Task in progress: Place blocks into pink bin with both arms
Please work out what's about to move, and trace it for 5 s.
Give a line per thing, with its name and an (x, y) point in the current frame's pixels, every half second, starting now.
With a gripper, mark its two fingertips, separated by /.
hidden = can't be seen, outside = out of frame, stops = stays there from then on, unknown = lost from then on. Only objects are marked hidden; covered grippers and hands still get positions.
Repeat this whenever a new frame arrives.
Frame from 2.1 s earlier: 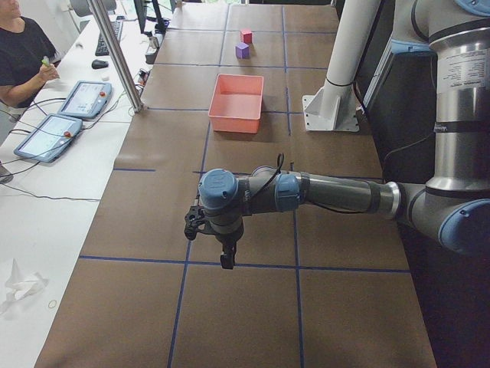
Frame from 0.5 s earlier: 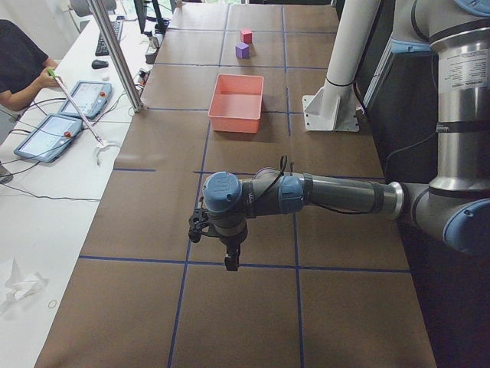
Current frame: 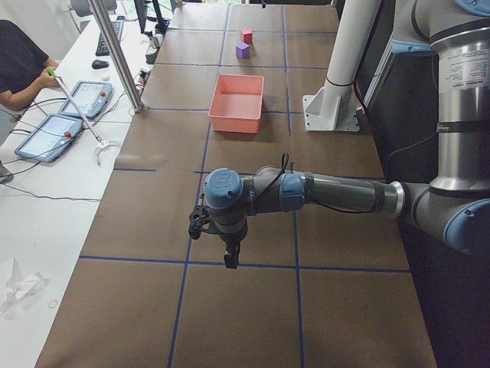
red block: (246, 36) (246, 36) (246, 36) (246, 36) (246, 36) (243, 33) (240, 29) (241, 25) (247, 54) (249, 80) (245, 98)
robot's left gripper: (235, 263)/(239, 234) (235, 262)/(240, 234) (235, 262)/(240, 234) (235, 262)/(240, 234) (235, 262)/(240, 234) (235, 262)/(240, 234) (237, 263)/(242, 234) (238, 261)/(242, 232) (233, 244)/(238, 217) (235, 216)/(236, 193) (244, 199)/(241, 180)
robot's right gripper: (265, 9)/(261, 4) (258, 17)/(253, 12) (252, 28)/(246, 23) (251, 33)/(246, 27) (251, 36)/(246, 30) (249, 39)/(245, 34) (245, 34)/(240, 29) (246, 29)/(242, 25) (253, 59)/(250, 54) (250, 86)/(250, 81) (248, 95)/(250, 87)

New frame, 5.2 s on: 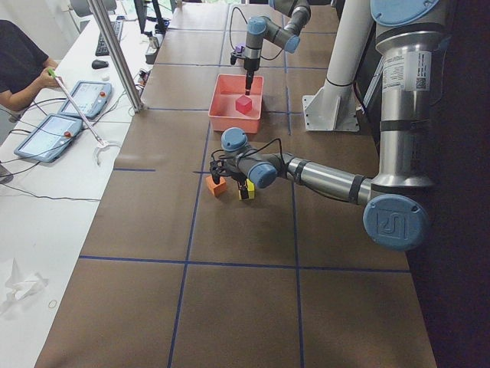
yellow block: (247, 190) (246, 188) (246, 185) (243, 171) (235, 128) (237, 120) (240, 112) stops
robot's left gripper: (245, 197)/(242, 178) (247, 195)/(244, 176) (248, 198)/(245, 181) (246, 179)/(244, 169) (235, 122)/(232, 112) (237, 103)/(234, 94) (242, 113)/(239, 105) (247, 120)/(243, 108) (247, 121)/(242, 107) (247, 119)/(243, 105) (245, 106)/(241, 90)
robot's right gripper: (248, 95)/(250, 87) (245, 87)/(246, 80) (242, 59)/(244, 54) (238, 44)/(240, 37) (239, 34)/(239, 27) (240, 38)/(238, 31) (240, 42)/(234, 35) (242, 47)/(235, 40) (247, 50)/(237, 45) stops

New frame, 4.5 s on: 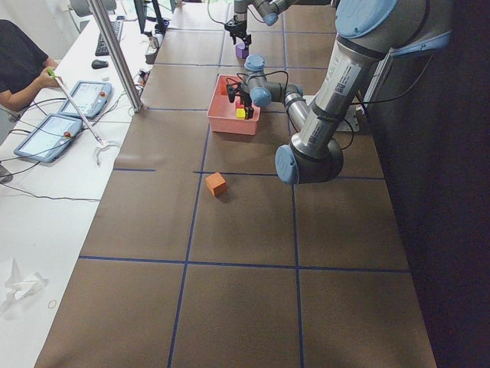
purple block: (242, 51) (242, 51) (242, 51) (242, 51) (239, 64) (235, 80) (231, 95) stops
orange block: (216, 184) (216, 184) (216, 184) (216, 184) (216, 184) (216, 184) (216, 184) (216, 184) (216, 184) (216, 184) (216, 173)
robot's left gripper: (247, 120)/(243, 105) (246, 107)/(242, 91) (237, 94)/(234, 76) (230, 119)/(231, 102) (222, 141)/(226, 124) (219, 161)/(225, 144) (214, 183)/(221, 166) (214, 191)/(214, 173) (217, 185)/(207, 169) (219, 188)/(208, 173) (224, 191)/(213, 177)
robot's right gripper: (247, 51)/(237, 46) (248, 51)/(239, 46) (248, 50)/(241, 46) (245, 51)/(242, 47) (244, 75)/(244, 70) (238, 89)/(239, 83) (236, 91)/(238, 82) (239, 85)/(241, 77) (241, 81)/(243, 73) (241, 63)/(244, 55) (240, 58)/(244, 50)

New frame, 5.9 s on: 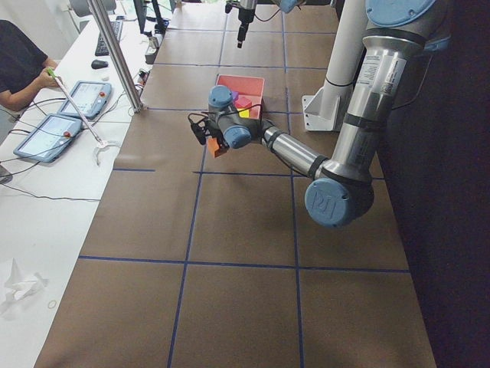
orange block: (217, 146) (221, 100) (227, 98) (228, 99) (227, 106) (227, 111) stops
robot's left gripper: (222, 148)/(216, 139) (228, 99)/(223, 89) (234, 99)/(230, 90) (232, 104)/(228, 95) (232, 105)/(226, 90) (234, 102)/(229, 84) (237, 118)/(237, 100) (232, 153)/(237, 134) (224, 209)/(234, 188) (223, 255)/(234, 230) (233, 256)/(241, 228)
robot's right gripper: (241, 48)/(244, 41) (242, 44)/(245, 37) (243, 45)/(245, 37) (242, 46)/(245, 39) (242, 47)/(245, 39) (246, 42)/(249, 35) (251, 33)/(252, 25) (250, 16)/(251, 9) (252, 2)/outside outside outside

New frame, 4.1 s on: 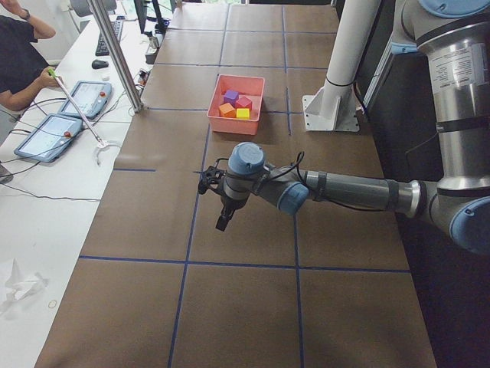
robot's left gripper: (222, 225)/(233, 204) (226, 261)/(236, 235) (236, 254)/(242, 227) (245, 257)/(247, 229) stops
robot's right gripper: (254, 1)/outside outside stops

